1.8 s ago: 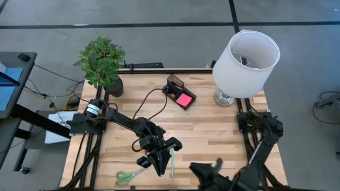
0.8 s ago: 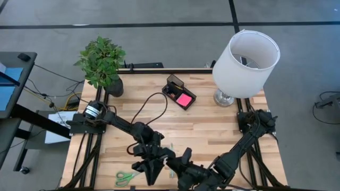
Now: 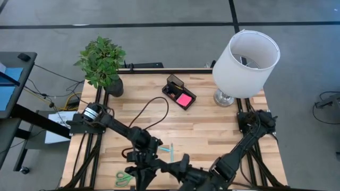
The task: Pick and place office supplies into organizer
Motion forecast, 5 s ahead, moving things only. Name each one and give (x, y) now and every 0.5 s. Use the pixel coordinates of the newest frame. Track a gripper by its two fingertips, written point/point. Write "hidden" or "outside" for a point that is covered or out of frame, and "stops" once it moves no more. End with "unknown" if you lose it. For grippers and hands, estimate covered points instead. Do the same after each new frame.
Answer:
robot's left gripper: outside outside outside outside (149, 182)/(148, 182) (178, 132)/(177, 133) (190, 78)/(189, 79) (196, 75)/(196, 76) (200, 82)/(200, 83) (174, 71)/(174, 72) (172, 78)/(172, 79)
robot's right gripper: (164, 167)/(164, 165) (167, 173)/(167, 171) (173, 166)/(172, 163) (159, 173)/(157, 170) (174, 156)/(173, 153) (209, 156)/(209, 152) (205, 175)/(205, 172) (200, 173)/(201, 170) (200, 180)/(200, 177) (200, 184)/(200, 180) (191, 174)/(191, 171)

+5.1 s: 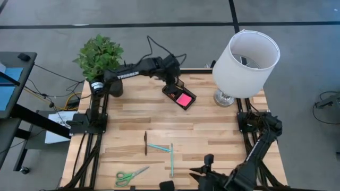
robot's left gripper: (174, 79)/(174, 80) (175, 78)/(176, 79) (179, 80)/(179, 81) (179, 80)/(179, 84) (179, 78)/(179, 82) (159, 79)/(161, 83) (170, 100)/(171, 104) (148, 110)/(150, 115) (148, 110)/(150, 113) (148, 96)/(151, 99) (153, 87)/(156, 90)
robot's right gripper: (190, 174)/(190, 170) (191, 176)/(191, 172) (194, 179)/(194, 175) (199, 185)/(199, 181) (201, 187)/(201, 183) outside/(205, 187) outside/(206, 189) (215, 189)/(215, 185) (211, 166)/(212, 163) (202, 145)/(203, 142) (198, 141)/(200, 138)

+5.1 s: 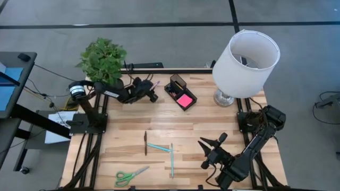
pink pen: (152, 88) (152, 88) (152, 88) (152, 88) hidden (154, 90) (155, 92) hidden hidden (168, 82) (173, 82)
robot's left gripper: (151, 84)/(154, 87) (150, 85)/(154, 88) (147, 86)/(152, 90) (149, 93)/(152, 96) (151, 101)/(154, 103) (151, 105)/(154, 107) (151, 105)/(153, 106) (152, 105)/(152, 106) (152, 99)/(152, 99) (163, 84)/(163, 84) (167, 83)/(167, 83)

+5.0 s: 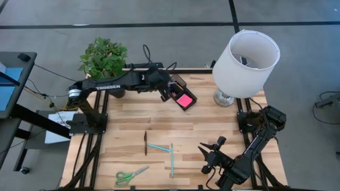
dark brown pen: (146, 143) (146, 143) (146, 143) (146, 143) (146, 143) hidden hidden hidden hidden hidden (156, 134)
blue pen: (159, 147) (159, 147) (159, 147) (159, 147) (159, 147) (159, 147) (159, 147) (159, 147) (159, 147) (164, 150) (172, 155)
mint green pencil: (172, 160) (172, 160) (172, 160) (172, 160) (172, 160) (172, 160) (172, 160) (172, 160) (172, 160) (179, 165) (191, 174)
robot's left gripper: (167, 83)/(167, 83) (172, 79)/(172, 79) (173, 75)/(174, 75) (165, 98)/(165, 99) (147, 129)/(147, 129) (143, 140)/(146, 144) (143, 146)/(146, 149) (144, 148)/(148, 151) (141, 149)/(145, 152) (147, 149)/(147, 149) (152, 125)/(153, 125)
robot's right gripper: (198, 146)/(200, 143) (199, 148)/(201, 145) (199, 148)/(201, 145) (199, 147)/(201, 145) (199, 150)/(200, 147) (195, 154)/(197, 150) (195, 155)/(196, 152) stops

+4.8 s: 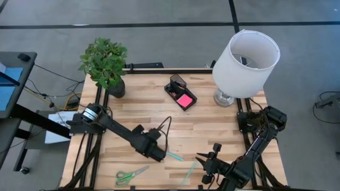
dark brown pen: (156, 134) hidden hidden hidden hidden hidden hidden (176, 83) stops
mint green pencil: (189, 173) (193, 175) (197, 178) (201, 180) stops
robot's left gripper: (149, 138)/(149, 138) (157, 101)/(157, 102) (165, 79)/(165, 80) (164, 71)/(164, 71) (169, 74)/(167, 75) (170, 73)/(167, 76) (170, 74)/(168, 77) (166, 105)/(166, 110) (164, 133)/(162, 137) (160, 128)/(158, 133) (161, 134)/(160, 139)
robot's right gripper: (196, 157)/(197, 154) (195, 159)/(196, 155) (193, 158)/(194, 154) (192, 159)/(193, 156) (194, 161)/(195, 158) (194, 161)/(195, 158) (198, 160)/(199, 157) (211, 170)/(211, 166) (222, 183)/(222, 179) (219, 173)/(218, 169) (213, 165)/(212, 162)

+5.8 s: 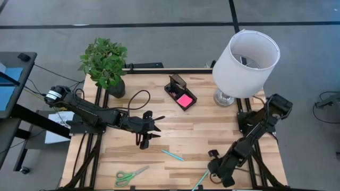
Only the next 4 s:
mint green pencil: (201, 180) (201, 180) (200, 179) (200, 179) (200, 179) (200, 178) (195, 174) (194, 173) (183, 161)
robot's right gripper: (213, 176)/(211, 172) (214, 173)/(212, 168) (211, 166)/(209, 161) (209, 167)/(207, 162) (209, 167)/(207, 163) (212, 168)/(210, 166) (210, 167)/(209, 165) (208, 165)/(208, 165) (194, 161)/(194, 160)

